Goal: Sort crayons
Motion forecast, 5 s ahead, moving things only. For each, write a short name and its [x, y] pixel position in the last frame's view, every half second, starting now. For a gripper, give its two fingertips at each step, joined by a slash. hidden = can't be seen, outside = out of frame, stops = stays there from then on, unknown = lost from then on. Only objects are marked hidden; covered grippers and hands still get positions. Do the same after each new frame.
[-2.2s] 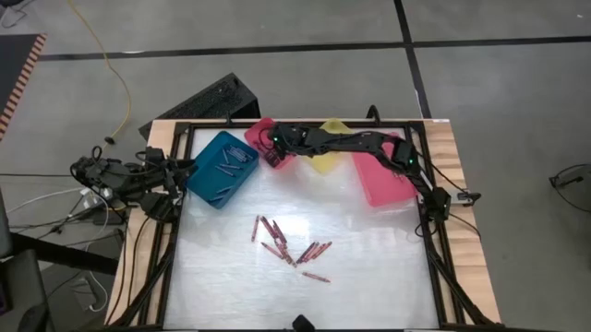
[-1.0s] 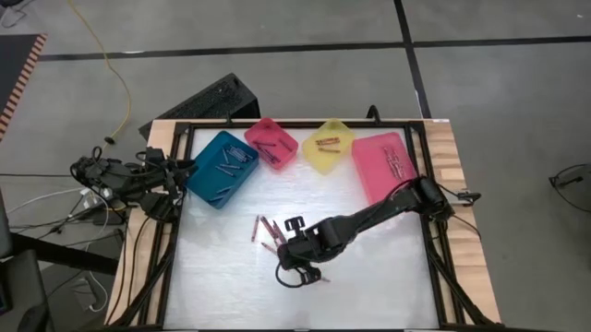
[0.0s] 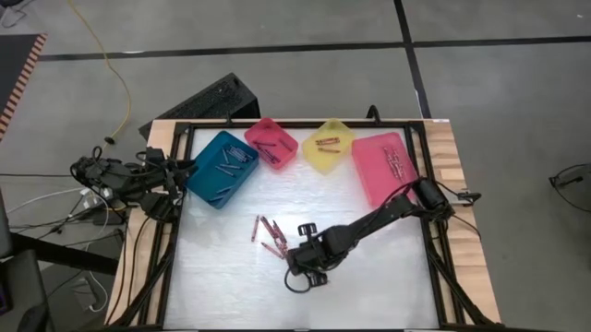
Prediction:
robot's right gripper: [303, 260]/[303, 256] [310, 276]/[310, 271] [311, 277]/[311, 273] [314, 282]/[314, 274] [311, 284]/[312, 272] [312, 282]/[313, 272] [313, 281]/[314, 272] [314, 280]/[315, 271] [314, 280]/[315, 271] [315, 277]/[316, 272] [326, 269]/[326, 269]

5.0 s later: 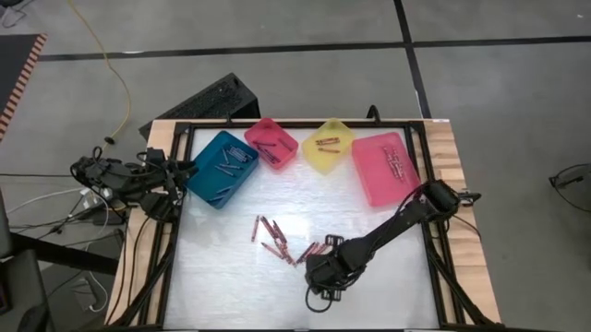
robot's right gripper: [326, 269]/[326, 269] [359, 202]/[359, 202] [390, 173]/[391, 172] [376, 174]/[381, 170] [330, 213]/[332, 206] [320, 255]/[319, 248] [326, 256]/[325, 248] [328, 256]/[328, 248] [321, 260]/[320, 252] [331, 246]/[329, 238] [332, 247]/[330, 240]

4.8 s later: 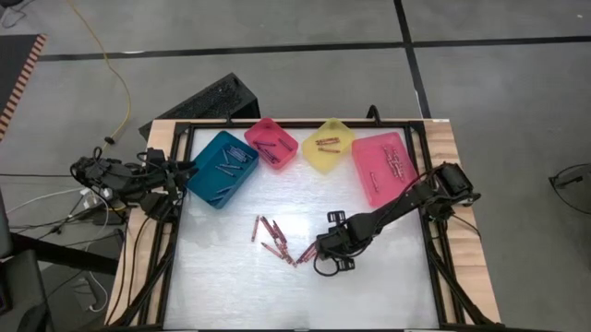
orange crayon: [317, 252] [316, 252] [315, 252] [313, 249] [308, 239] stops
red-orange crayon: [311, 252] [311, 252] [310, 252] [309, 250] [302, 243] stops
dark purple crayon: [306, 253] [306, 253] [306, 253] [304, 251] [297, 245] stops
robot's right gripper: [333, 247]/[332, 240] [328, 249]/[326, 242] [330, 249]/[329, 242] [330, 250]/[329, 244] [334, 252]/[334, 252] [330, 257]/[330, 257] [328, 202]/[328, 202] [331, 151]/[331, 151] [331, 142]/[331, 142] [332, 150]/[333, 143] [306, 178]/[306, 171]

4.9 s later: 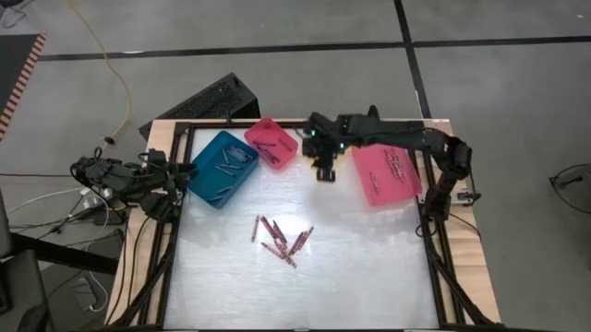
robot's right gripper: [313, 166]/[313, 158] [295, 223]/[292, 215] [313, 207]/[312, 199] [333, 155]/[335, 147] [329, 147]/[330, 140] [314, 172]/[313, 165] [304, 216]/[301, 208] [311, 232]/[308, 225] [312, 232]/[308, 225] [311, 235]/[309, 229] [312, 238]/[309, 231]

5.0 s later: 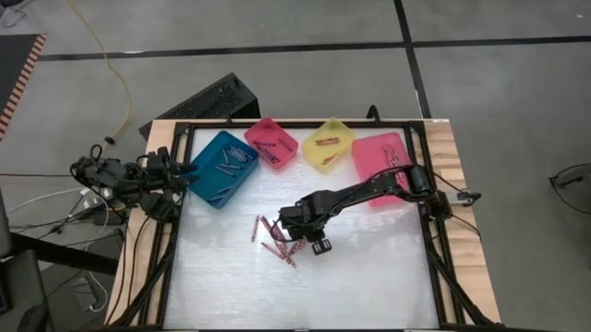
orange crayon: [306, 238] [306, 238] hidden hidden hidden hidden hidden [323, 149] stops
red-orange crayon: [301, 241] [301, 241] hidden hidden [292, 230] stops
dark purple crayon: [296, 243] [296, 243] [288, 231] stops
robot's right gripper: [312, 238]/[309, 231] [315, 241]/[313, 235] [317, 238]/[317, 237] [320, 219]/[320, 219] [330, 150]/[330, 150] [330, 145]/[330, 145] [333, 148]/[333, 147] [325, 149]/[326, 144] [295, 186]/[294, 180] [284, 207]/[282, 202] [290, 222]/[288, 217]

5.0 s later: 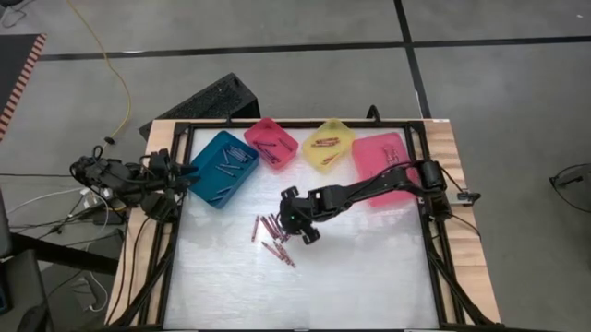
red-orange crayon: [292, 230] hidden hidden hidden hidden hidden hidden hidden hidden hidden [324, 147]
robot's right gripper: [290, 222]/[288, 217] [296, 231]/[293, 226] [299, 232]/[296, 227] [301, 232]/[299, 228] [304, 233]/[303, 233] [298, 214]/[298, 214] [322, 154]/[322, 154] [332, 150]/[332, 150] [325, 150]/[326, 146] [292, 181]/[292, 176] [282, 210]/[280, 205]

